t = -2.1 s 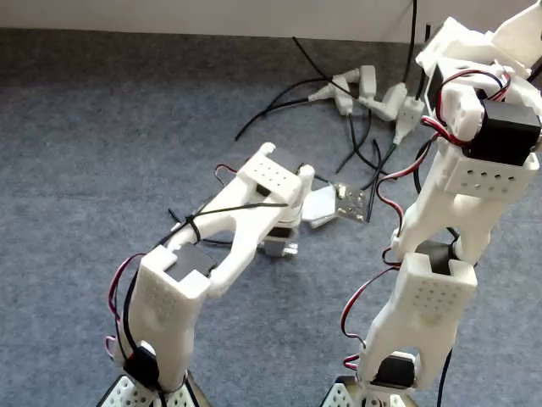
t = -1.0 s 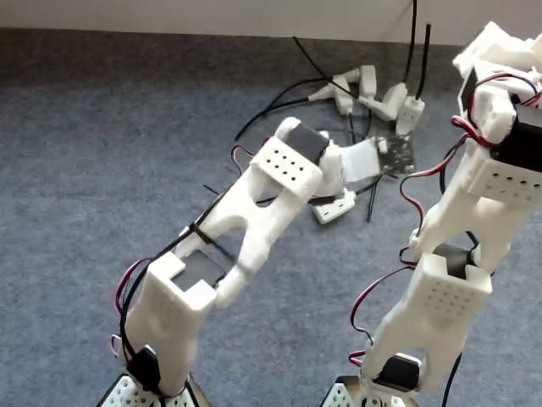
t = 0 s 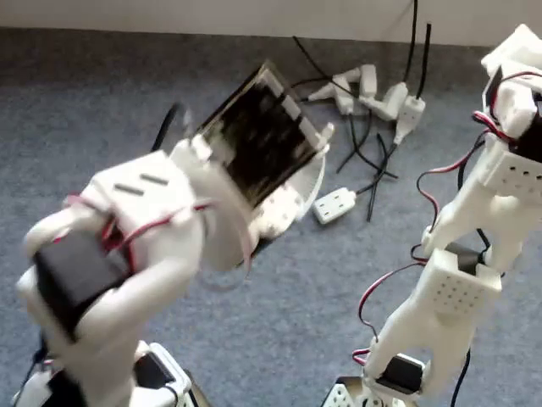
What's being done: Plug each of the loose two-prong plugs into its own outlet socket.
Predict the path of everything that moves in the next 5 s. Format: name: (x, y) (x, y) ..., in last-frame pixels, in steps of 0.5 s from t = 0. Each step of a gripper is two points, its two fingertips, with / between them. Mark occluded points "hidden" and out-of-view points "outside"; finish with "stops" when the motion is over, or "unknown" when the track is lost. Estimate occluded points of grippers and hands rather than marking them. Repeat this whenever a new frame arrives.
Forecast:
white two-prong plug with black cord: (324, 136) (315, 148) (297, 149) (279, 138) hidden hidden (266, 120) (250, 150) stops
left gripper: (315, 136)/(328, 144) (308, 142)/(325, 150) (291, 139)/(311, 146) (273, 128)/(294, 133) (272, 126)/(290, 130) (265, 124)/(282, 127) (258, 123)/(273, 124) (248, 135)/(260, 140) (249, 135)/(260, 141) (246, 133)/(257, 138) (245, 133)/(257, 139)
right gripper: (500, 64)/(509, 60) (444, 58)/(453, 55) (381, 58)/(390, 54) (300, 89)/(313, 81) (242, 129)/(260, 117) (239, 126)/(253, 119) (235, 123)/(246, 120) (247, 100)/(255, 98) (250, 94)/(258, 92) stops

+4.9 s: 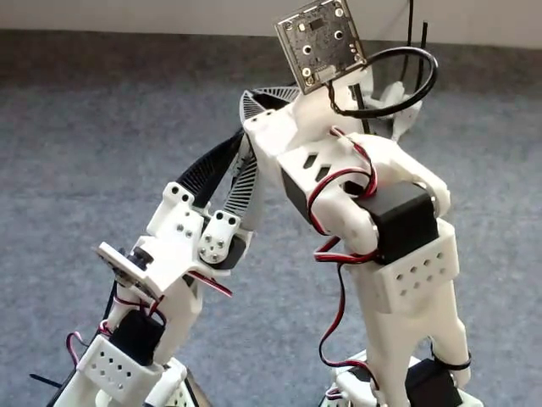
white two-prong plug with black cord: (243, 148) (256, 155) (334, 162) hidden hidden hidden hidden hidden hidden hidden hidden
left gripper: (243, 131)/(255, 137) (252, 144)/(268, 150) (330, 154)/(346, 162) (325, 168)/(339, 175) (320, 183)/(333, 189) (315, 197)/(327, 202) (316, 198)/(327, 203) (316, 199)/(328, 204) (317, 200)/(329, 205) (313, 203)/(325, 209) (312, 203)/(324, 209)
right gripper: (246, 91)/(253, 89) (275, 98)/(284, 95) (366, 121)/(373, 120) (386, 95)/(393, 93) (406, 68)/(414, 66) (427, 42)/(434, 39) (428, 38)/(436, 36) (429, 35)/(437, 33) stops

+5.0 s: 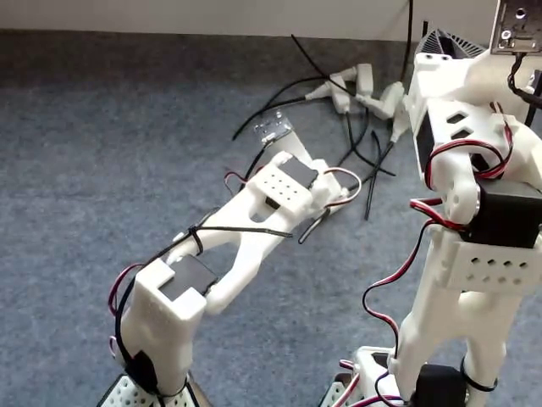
white outlet socket with black cord: (329, 203) (324, 209) (327, 212) (331, 215) (334, 218) (334, 218) (334, 218) (333, 218) (329, 220) hidden hidden
left gripper: (312, 203)/(324, 209) (305, 199)/(318, 206) (264, 149)/(290, 151) (223, 99)/(263, 96) (183, 66)/(233, 62) (143, 101)/(193, 107) (130, 134)/(181, 146) (127, 144)/(177, 155) (129, 147)/(180, 159) (142, 153)/(191, 166) (157, 154)/(204, 169)
right gripper: (430, 32)/(438, 30) (430, 32)/(438, 30) (401, 62)/(418, 57) (372, 91)/(397, 84) (346, 122)/(379, 113) (332, 161)/(368, 150) (320, 196)/(358, 185) (321, 217)/(353, 206) (328, 219)/(350, 206) (356, 170)/(380, 160) (386, 130)/(410, 125)

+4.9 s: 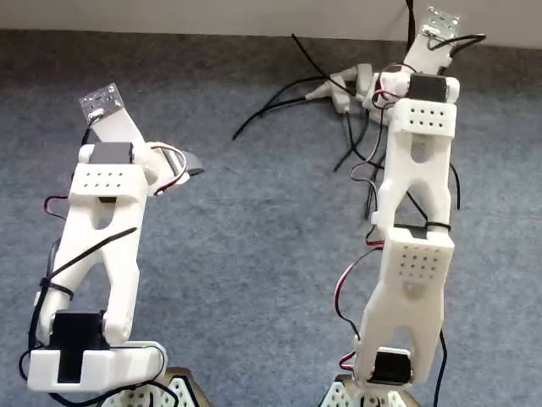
left gripper: (156, 155)/(204, 170) (159, 152)/(205, 166) (163, 144)/(222, 158) (168, 135)/(239, 150) (171, 144)/(248, 160) (173, 179)/(245, 198) (174, 214)/(242, 236) (179, 240)/(226, 256) (170, 258)/(188, 262) (160, 274)/(169, 275) (158, 279)/(168, 281)
right gripper: (385, 129)/(409, 124) (390, 136)/(413, 130) (400, 119)/(430, 112) (409, 102)/(447, 95) (408, 109)/(449, 103) (390, 154)/(430, 148) (373, 198)/(410, 194) (358, 245)/(385, 242) (346, 269)/(358, 268) (346, 273)/(353, 272) (351, 276)/(358, 274)

